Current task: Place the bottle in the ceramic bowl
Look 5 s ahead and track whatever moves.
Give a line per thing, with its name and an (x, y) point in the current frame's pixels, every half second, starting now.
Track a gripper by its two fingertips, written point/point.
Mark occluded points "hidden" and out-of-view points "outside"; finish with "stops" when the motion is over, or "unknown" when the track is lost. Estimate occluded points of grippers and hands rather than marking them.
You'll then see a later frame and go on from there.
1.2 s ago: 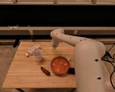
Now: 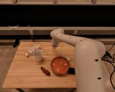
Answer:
clear plastic bottle with white label: (33, 50) (33, 50) (33, 50) (33, 50) (33, 50) (33, 50) (33, 50) (33, 50) (33, 49) (35, 43) (38, 42)
robot's right gripper: (52, 54)/(53, 46) (52, 54)/(53, 46) (52, 54)/(53, 46) (51, 51)/(50, 43) (45, 48)/(42, 40) (41, 48)/(36, 41) (37, 51)/(31, 45) (36, 52)/(29, 48) (33, 51)/(31, 49) (35, 45)/(34, 44) (37, 42)/(36, 41)

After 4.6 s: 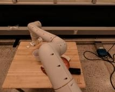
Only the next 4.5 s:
clear plastic bottle with white label: (35, 42) (39, 42) (43, 43) (49, 46) (55, 51) (57, 56) (58, 58) (59, 60) (59, 63) (59, 66)
robot's right gripper: (35, 44)/(34, 43) (38, 42)/(37, 41) (43, 43)/(42, 43) (47, 46)/(47, 46) (54, 51)/(54, 50) (56, 57)/(56, 56) (56, 63)/(56, 58) (57, 66)/(58, 56) (58, 66)/(58, 56) (57, 65)/(58, 55)

